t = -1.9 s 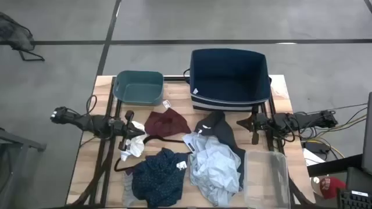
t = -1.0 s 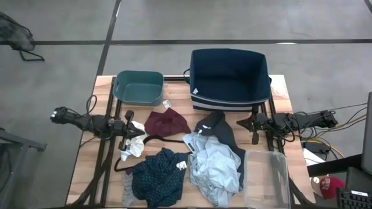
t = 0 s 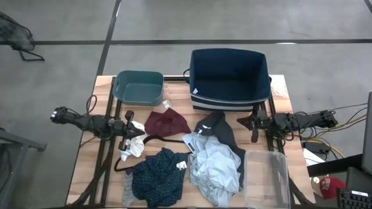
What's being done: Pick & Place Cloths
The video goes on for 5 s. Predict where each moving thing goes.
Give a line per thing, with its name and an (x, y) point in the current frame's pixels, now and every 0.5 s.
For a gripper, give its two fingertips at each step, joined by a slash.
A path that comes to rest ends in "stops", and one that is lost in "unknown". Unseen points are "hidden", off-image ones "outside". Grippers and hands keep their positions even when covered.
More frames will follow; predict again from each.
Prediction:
light blue shirt: (213, 167) (213, 167) (213, 167) (213, 167) (213, 167) (213, 167) (213, 167) (213, 167) (213, 167) (212, 161) (209, 152)
robot's right gripper: (237, 120)/(237, 120) (238, 127)/(237, 127) (241, 123)/(241, 122) (239, 125)/(239, 125) (229, 132)/(229, 131) (217, 139)/(217, 133) (212, 171)/(210, 162) (210, 175)/(210, 164) (210, 173)/(210, 166) (211, 161)/(211, 161) (213, 135)/(213, 134)

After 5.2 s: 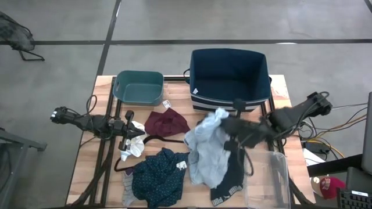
light blue shirt: (208, 149) (222, 115) (237, 82) (233, 90) (229, 98) (227, 100) stops
robot's right gripper: (216, 119)/(216, 119) (236, 65)/(236, 65) (264, 31)/(264, 31) (238, 56)/(239, 56) (230, 79)/(232, 77) (228, 86)/(234, 75) (226, 114)/(230, 103) (234, 133)/(241, 124) (242, 132)/(252, 123) (233, 125)/(241, 118) (228, 121)/(229, 120)

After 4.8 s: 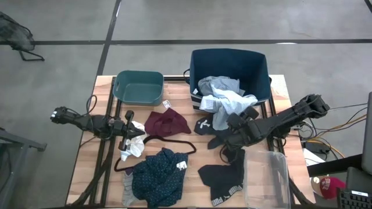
light blue shirt: (226, 100) (225, 99) (223, 95) (224, 88) (226, 91) stops
robot's right gripper: (231, 120)/(235, 116) (222, 118)/(223, 118) (220, 96)/(220, 96) (234, 63)/(234, 63) (232, 63)/(232, 63) (232, 77)/(237, 72) (224, 107)/(228, 96) (224, 122)/(223, 115) (219, 117)/(216, 114) (217, 110)/(216, 109) (213, 105)/(213, 105)

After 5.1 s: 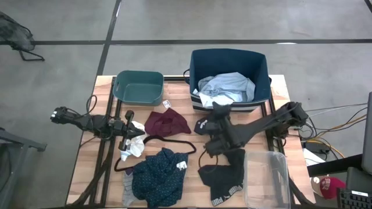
black Puma boxer briefs: (225, 176) (225, 176) (225, 176) (225, 176) (225, 176) (225, 176) (225, 176) (225, 176) (225, 176) (224, 176) (218, 168)
robot's right gripper: (214, 101)/(214, 101) (233, 77)/(233, 77) (234, 84)/(235, 82) (230, 90)/(235, 84) (224, 104)/(228, 95) (213, 135)/(214, 125) (210, 168)/(210, 158) (217, 181)/(217, 169) (216, 181)/(215, 172) (212, 175)/(212, 174) (211, 159)/(211, 159)

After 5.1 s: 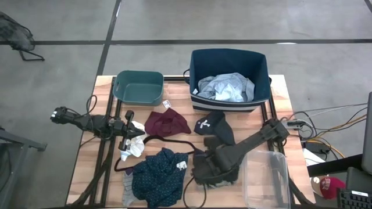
black Puma boxer briefs: (217, 167) (218, 149) (231, 160) (243, 172) stops
robot's right gripper: (208, 157)/(208, 157) (217, 143)/(218, 142) (244, 146)/(244, 146) (264, 174)/(264, 174) (278, 178)/(278, 177) (276, 175)/(279, 173) (275, 178)/(281, 172) (269, 177)/(275, 171) (260, 174)/(264, 168) (235, 164)/(238, 158) (231, 154)/(234, 147)

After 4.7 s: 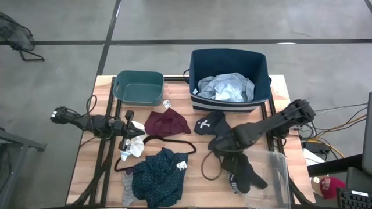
black Puma boxer briefs: (244, 174) (244, 174) (244, 174) (245, 173) (247, 167) (252, 168) (257, 170) (260, 172) (260, 172) (261, 174) (262, 176)
robot's right gripper: (231, 160)/(233, 154) (230, 155)/(233, 148) (237, 162)/(239, 155) (240, 159)/(240, 159) (247, 153)/(247, 153) (268, 154)/(268, 154) (283, 170)/(283, 170) (273, 179)/(273, 179) (271, 183)/(271, 183) (272, 176)/(272, 176) (271, 176)/(275, 172)

